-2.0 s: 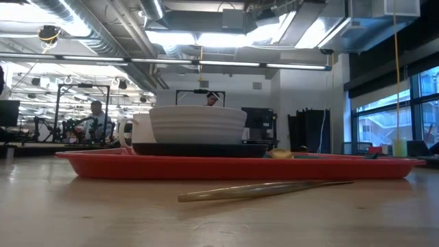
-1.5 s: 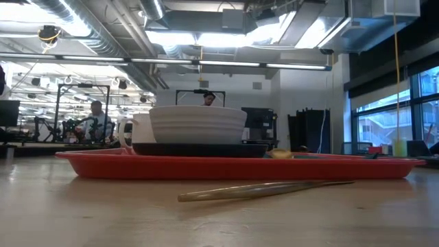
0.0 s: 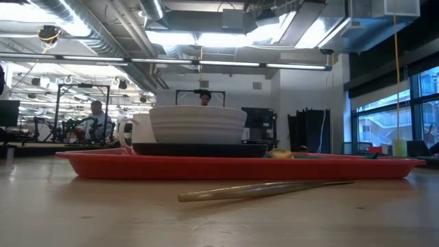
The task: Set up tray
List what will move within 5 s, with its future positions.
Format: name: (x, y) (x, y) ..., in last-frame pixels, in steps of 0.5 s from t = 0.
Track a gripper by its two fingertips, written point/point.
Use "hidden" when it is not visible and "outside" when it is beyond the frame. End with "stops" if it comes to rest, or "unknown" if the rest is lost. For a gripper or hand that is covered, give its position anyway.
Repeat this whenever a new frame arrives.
gold fork: hidden hidden hidden hidden hidden (285, 85) (306, 113) (322, 137) (312, 145) (309, 148) (309, 150)
robot's right gripper: outside outside outside outside (217, 22)/(217, 22) (274, 75)/(274, 75) (302, 110)/(303, 111) (306, 130)/(306, 131) (303, 144)/(304, 145) (303, 149)/(304, 149) (304, 151)/(305, 152)

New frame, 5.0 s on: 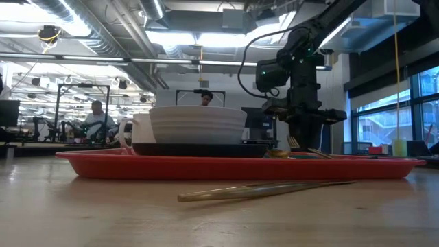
robot's right gripper: (304, 151)/(305, 152) (300, 151)/(301, 151) (300, 152)/(302, 152) (301, 151)/(307, 152) (311, 148)/(316, 148) (335, 129)/(335, 129) (294, 108)/(300, 112) (292, 133)/(301, 139) (301, 142)/(312, 146) (306, 160)/(317, 163) (308, 164)/(312, 165)

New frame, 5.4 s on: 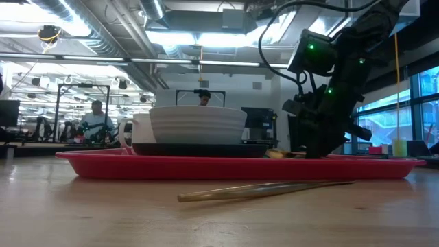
red tray: (240, 165) (240, 165) (240, 165) (240, 165) (240, 165) (240, 165) (240, 165) (240, 165) (237, 165) (225, 165) (196, 165)
white ribbed bowl: (198, 125) (198, 125) (198, 125) (198, 125) (198, 125) (198, 125) (198, 125) (198, 125) (196, 125) (185, 125) (159, 124)
black plate: (200, 150) (200, 150) (200, 150) (200, 150) (200, 150) (200, 150) (200, 150) (200, 150) (197, 150) (187, 150) (158, 149)
gold spoon: (283, 154) (283, 154) (283, 154) (284, 154) (284, 154) (285, 154) (285, 154) (285, 154) (283, 154) (276, 154) (257, 154)
green napkin: (317, 157) (324, 156) (332, 156) (334, 156) (329, 157) (324, 158) (324, 158) (324, 158) (321, 158) (309, 158) (274, 156)
gold fork: (307, 155) (315, 153) (323, 151) (325, 151) (317, 154) (310, 156) (310, 156) (310, 156) (308, 156) (301, 156) (281, 155)
robot's right gripper: (309, 164)/(311, 165) (303, 158)/(306, 158) (312, 156)/(314, 157) (312, 157)/(321, 158) (323, 158)/(337, 160) (312, 128)/(325, 134) (321, 133)/(327, 136) (345, 149)/(345, 149) (383, 152)/(384, 152) (367, 168)/(367, 168) (319, 160)/(319, 160)

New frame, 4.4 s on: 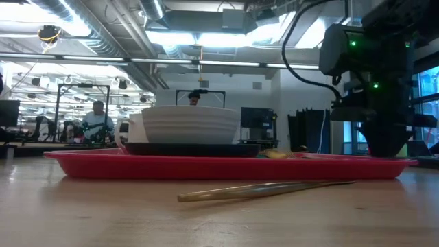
red tray: (230, 165) (202, 165) (174, 164) (156, 164) stops
white ribbed bowl: (191, 125) (165, 124) (138, 123) (123, 123) stops
black plate: (193, 150) (164, 149) (135, 148) (118, 147) stops
gold spoon: (280, 154) (261, 154) (242, 153) (230, 153) stops
green napkin: (316, 158) (281, 156) (246, 155) (225, 154) stops
gold fork: (305, 156) (285, 155) (265, 154) (252, 154) stops
robot's left gripper: outside outside outside outside outside outside (237, 78)/(237, 78) (223, 96)/(239, 79) (210, 203)/(232, 208) (187, 231)/(189, 233) (197, 212)/(198, 212)
robot's right gripper: (378, 172)/(379, 172) (323, 160)/(323, 160) (314, 146)/(314, 146) (297, 114)/(297, 114) (305, 63)/(306, 65) outside outside (349, 29)/(350, 33) (351, 30)/(352, 34) (346, 30)/(347, 34) (375, 26)/(375, 30)

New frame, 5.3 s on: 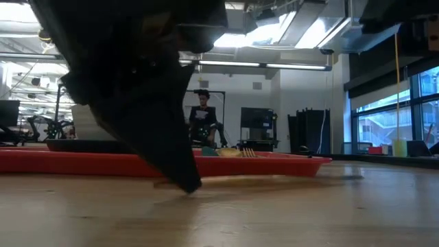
gold knife: (257, 181) (246, 92) (234, 28) (235, 12) (240, 17) hidden hidden hidden hidden hidden hidden
robot's left gripper: (194, 185)/(194, 185) (206, 89)/(206, 89) (198, 33)/(198, 33) (209, 22)/(209, 22) (210, 15)/(210, 15) (197, 22)/(197, 22) outside outside outside outside outside
robot's right gripper: (377, 20)/(378, 25) outside outside outside (268, 16)/(269, 18) outside outside outside outside outside outside

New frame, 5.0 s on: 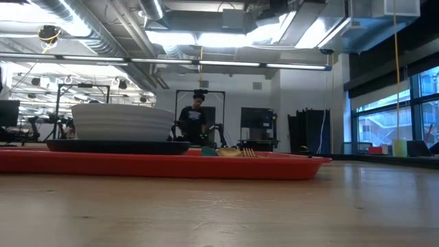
gold knife: hidden hidden hidden hidden (253, 119) (249, 125) (241, 133) (233, 142) (231, 146) (229, 149) (228, 152)
robot's left gripper: outside outside outside outside outside outside outside (155, 2)/outside stops
robot's right gripper: outside outside outside (248, 27)/(249, 28) (239, 84)/(240, 85) (223, 116)/(224, 116) (226, 127)/(228, 127) (219, 129)/(220, 130) (214, 141)/(215, 142) stops

